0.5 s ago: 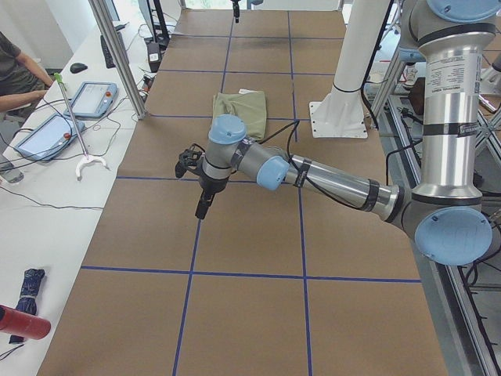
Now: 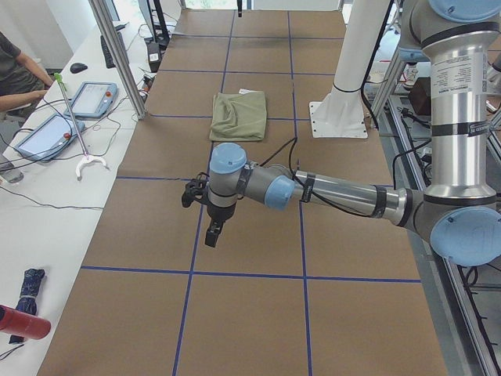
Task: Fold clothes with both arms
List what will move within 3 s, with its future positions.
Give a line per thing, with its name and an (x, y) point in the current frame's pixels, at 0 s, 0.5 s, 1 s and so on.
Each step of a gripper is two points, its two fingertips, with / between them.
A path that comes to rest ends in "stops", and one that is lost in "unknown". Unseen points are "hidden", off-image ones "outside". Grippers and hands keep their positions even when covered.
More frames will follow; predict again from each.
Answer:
robot's left gripper: (212, 246)/(222, 223) (225, 278)/(238, 253) (228, 284)/(241, 258) (228, 285)/(241, 259) (231, 286)/(239, 259) (233, 285)/(236, 256) (232, 284)/(235, 256)
robot's right gripper: (241, 18)/(240, 13) (245, 10)/(246, 5) (249, 8)/(251, 3) stops

